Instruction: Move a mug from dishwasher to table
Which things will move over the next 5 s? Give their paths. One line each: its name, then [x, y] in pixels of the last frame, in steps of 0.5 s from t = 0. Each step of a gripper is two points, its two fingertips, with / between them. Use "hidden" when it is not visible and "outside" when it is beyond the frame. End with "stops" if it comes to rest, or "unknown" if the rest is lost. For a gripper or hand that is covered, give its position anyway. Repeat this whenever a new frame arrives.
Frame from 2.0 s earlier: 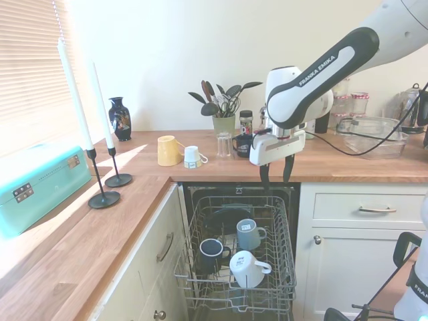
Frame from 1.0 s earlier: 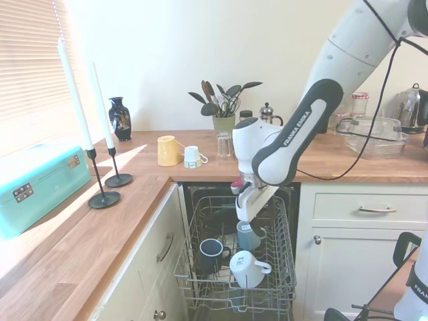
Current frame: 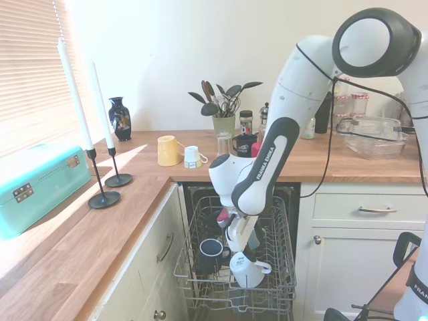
white mug: [248, 270] [247, 270] [243, 267] [241, 262] [243, 261] [243, 261] [241, 259] [240, 259] [240, 256] [237, 248] [230, 237]
wire dishwasher rack: [237, 255] [237, 255] [236, 253] [236, 250] [236, 249] [236, 249] [236, 248] [236, 248] [235, 246] stops
dark navy mug: [213, 256] [213, 256] [213, 254] [212, 251] [213, 250] [213, 250] [213, 249] [213, 249] [213, 247] stops
gripper: [260, 242]/[253, 261] [259, 250]/[253, 269] [259, 253]/[253, 273] [251, 255]/[245, 274] [254, 258]/[247, 275] [256, 260]/[249, 278] [256, 264]/[250, 278] [257, 266]/[254, 273] [257, 266]/[256, 268] [252, 258]/[251, 259] [244, 243]/[243, 245]

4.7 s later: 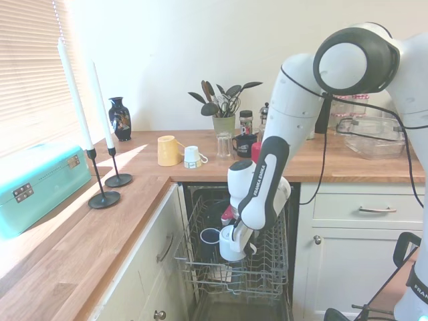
white mug: [235, 243] [227, 233] [218, 222] [214, 198] [211, 165] [203, 154] [208, 159] [213, 160] stops
gripper: [250, 253]/[249, 255] [240, 239]/[239, 241] [234, 230]/[233, 232] [228, 206]/[227, 208] [225, 173]/[224, 174] [218, 161]/[216, 162] [219, 164]/[217, 165] [226, 169]/[224, 170] [223, 170]/[221, 171] stops

